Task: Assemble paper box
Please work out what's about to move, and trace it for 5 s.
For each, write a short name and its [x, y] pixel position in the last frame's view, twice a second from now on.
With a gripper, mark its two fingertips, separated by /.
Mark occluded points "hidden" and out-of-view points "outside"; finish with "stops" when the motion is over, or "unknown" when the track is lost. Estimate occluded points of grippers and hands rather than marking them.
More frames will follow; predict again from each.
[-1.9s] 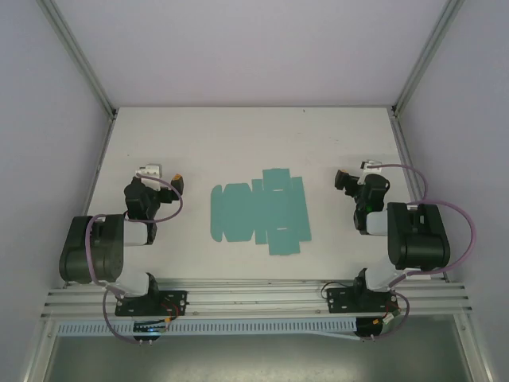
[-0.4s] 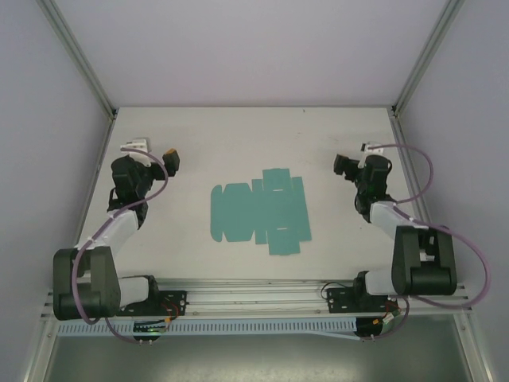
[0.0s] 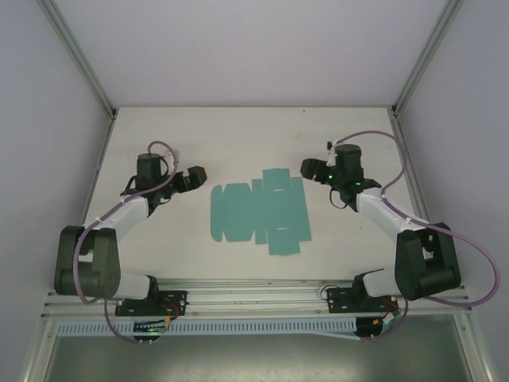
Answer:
teal cardboard box blank: [262, 212] [262, 212] [262, 207] [262, 203] [263, 197] [263, 190] [265, 183] [267, 175] [268, 169] [266, 170] [259, 174]
robot's left gripper: [184, 178]/[204, 171] [206, 198]/[225, 191] [210, 200]/[230, 193] [215, 190]/[227, 183] [234, 180]/[238, 179] [236, 176]/[236, 176] [239, 163]/[239, 163] [237, 160]/[238, 160] [237, 160]/[238, 160] [237, 161]/[238, 161] [237, 167]/[237, 167]
robot's right gripper: [306, 162]/[325, 164] [293, 192]/[303, 195] [295, 189]/[303, 191] [295, 188]/[303, 191] [295, 187]/[302, 190] [299, 189]/[312, 193] [303, 188]/[311, 189] [307, 183]/[313, 183] [309, 176]/[314, 175] [297, 167]/[297, 167] [294, 166]/[294, 166]

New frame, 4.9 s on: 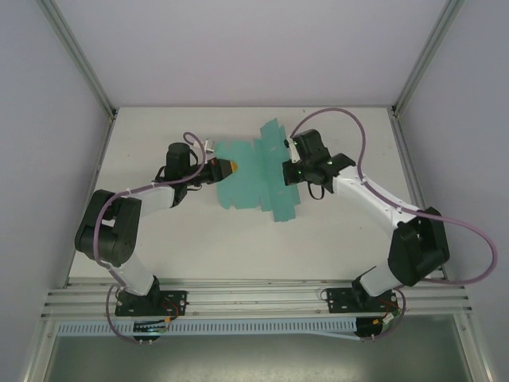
teal cardboard box blank: [259, 173] [259, 178] [263, 188] [263, 189] [262, 188] [262, 188] [262, 187] [262, 189] [262, 185] stops
robot's left gripper: [237, 165]/[237, 165] [237, 172]/[237, 172] [221, 194]/[237, 188] [215, 164]/[233, 158] [232, 155]/[247, 149] [240, 158]/[253, 151] [248, 153]/[252, 146] [248, 156]/[250, 154] [221, 172]/[235, 164] [203, 173]/[220, 166] [217, 175]/[232, 170]
robot's right gripper: [287, 165]/[287, 165] [293, 168]/[293, 168] [277, 157]/[277, 157] [267, 155]/[267, 155] [266, 156]/[266, 156] [266, 154]/[266, 154] [268, 152]/[268, 152] [268, 153]/[268, 153] [271, 152]/[271, 152] [279, 150]/[279, 150] [280, 151]/[280, 151]

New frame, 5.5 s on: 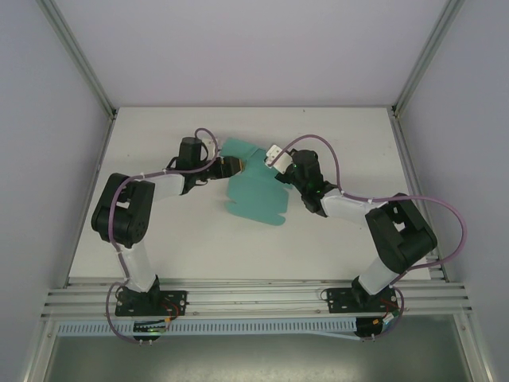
teal cardboard box blank: [263, 182] [265, 184] [273, 186] [269, 187] [264, 187] [261, 181] [261, 181] [261, 182] [267, 185] stops
robot's left gripper: [234, 165]/[243, 163] [238, 168]/[246, 165] [231, 168]/[247, 165] [221, 178]/[245, 178] [196, 168]/[223, 167] [222, 172]/[234, 172] [227, 167]/[236, 167] [236, 165]/[236, 165] [251, 168]/[255, 169] [221, 161]/[244, 166] [203, 139]/[224, 144]

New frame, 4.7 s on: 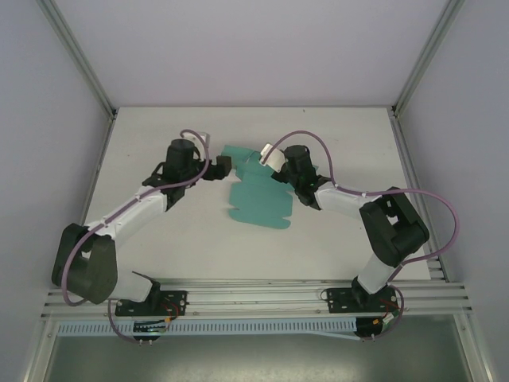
teal cardboard box blank: [265, 186] [266, 189] [266, 189] [272, 190] [275, 192] [276, 196] [277, 197] [277, 197] [279, 197] stops
robot's left gripper: [200, 155]/[226, 157] [210, 138]/[229, 145] [223, 150]/[232, 155] [236, 157]/[236, 157] [254, 167]/[254, 167] [249, 178]/[257, 181] [223, 173]/[247, 179] [204, 166]/[224, 166] [238, 181]/[251, 187] [247, 175]/[259, 185] [247, 175]/[259, 185]
robot's right gripper: [278, 151]/[278, 151] [276, 153]/[276, 153] [277, 153]/[277, 153] [280, 152]/[280, 152] [279, 153]/[279, 153] [278, 159]/[278, 159] [279, 162]/[279, 162] stops

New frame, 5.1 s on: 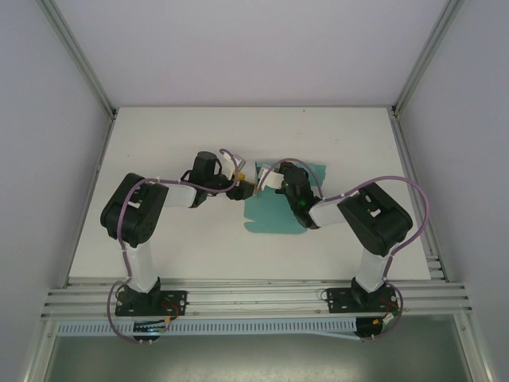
teal cardboard box blank: [281, 196] [277, 182] [276, 179] [276, 180] [279, 181] [281, 181] stops
robot's left gripper: [245, 175]/[256, 184] [237, 168]/[249, 175] [234, 161]/[246, 168] [212, 144]/[227, 146] [241, 164]/[251, 170] [248, 164]/[259, 172] [256, 163]/[265, 170] [262, 162]/[267, 164] [262, 162]/[266, 164] [259, 165]/[261, 167] [259, 166]/[267, 171]
robot's right gripper: [283, 160]/[283, 160] [283, 147]/[283, 147] [281, 151]/[281, 151] [281, 151]/[281, 151] [281, 151]/[281, 151] [282, 152]/[282, 152] [283, 151]/[283, 151] [287, 151]/[287, 151] [288, 151]/[288, 151] [284, 151]/[284, 151] [284, 154]/[284, 154]

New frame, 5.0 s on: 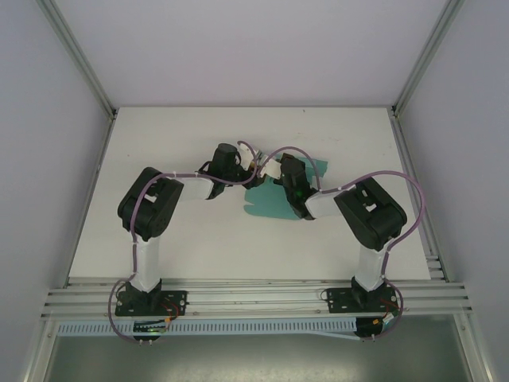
teal cardboard box blank: [282, 184] [283, 184] [283, 184] [279, 195] [277, 201] [276, 201] [272, 201] [271, 201] [269, 201] [265, 199] [262, 199]
robot's left gripper: [259, 166]/[267, 171] [261, 164]/[270, 168] [263, 163]/[268, 165] [257, 181]/[263, 185] [256, 181]/[266, 188] [260, 176]/[262, 176] [257, 173]/[257, 174] [255, 173]/[255, 173] [248, 173]/[255, 175] [249, 172]/[250, 173] [244, 173]/[245, 173]
robot's right gripper: [284, 154]/[284, 154] [286, 156]/[286, 156] [286, 154]/[286, 154] [282, 170]/[282, 170] [281, 173]/[281, 173] [283, 173]/[283, 173] [281, 172]/[281, 172] [280, 171]/[280, 171] [278, 172]/[278, 172] [273, 173]/[276, 168] [284, 175]/[289, 167]

